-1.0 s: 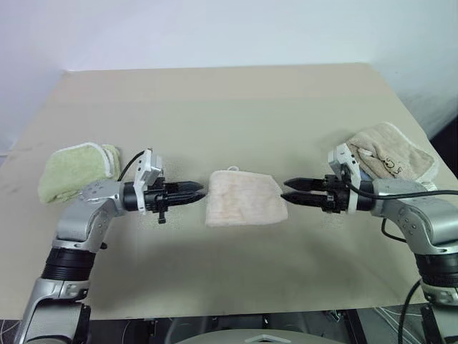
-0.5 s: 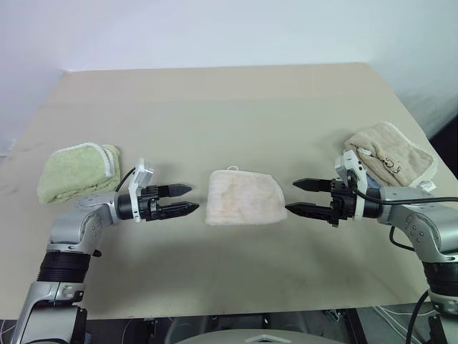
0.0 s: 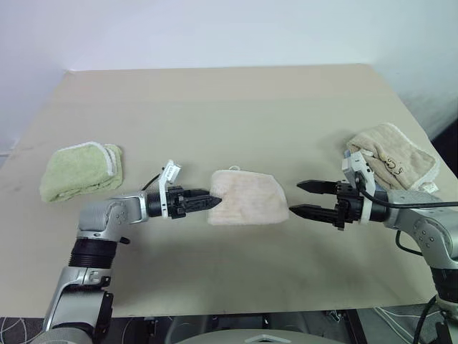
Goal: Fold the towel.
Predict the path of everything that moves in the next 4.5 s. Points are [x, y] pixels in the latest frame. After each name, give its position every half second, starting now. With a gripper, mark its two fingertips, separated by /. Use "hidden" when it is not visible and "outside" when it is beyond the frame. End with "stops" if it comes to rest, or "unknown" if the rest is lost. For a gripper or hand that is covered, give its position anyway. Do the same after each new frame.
pale pink towel: [248, 198] [254, 199] [259, 199] [257, 199] [244, 181] [197, 146] [119, 121] [74, 144] [69, 159] [69, 153]
left gripper: [214, 195]/[223, 200] [233, 198]/[241, 196] [248, 199]/[254, 195] [241, 199]/[244, 197] [227, 179]/[230, 177] [182, 144]/[184, 140] [103, 119]/[104, 114] [61, 152]/[60, 146] [59, 169]/[58, 163] [56, 155]/[54, 148]
right gripper: [296, 185]/[288, 208] [297, 184]/[288, 207] [297, 184]/[288, 206] [297, 188]/[288, 210] [296, 187]/[288, 210] [294, 187]/[286, 210] [291, 188]/[284, 211] [289, 189]/[283, 213] stops

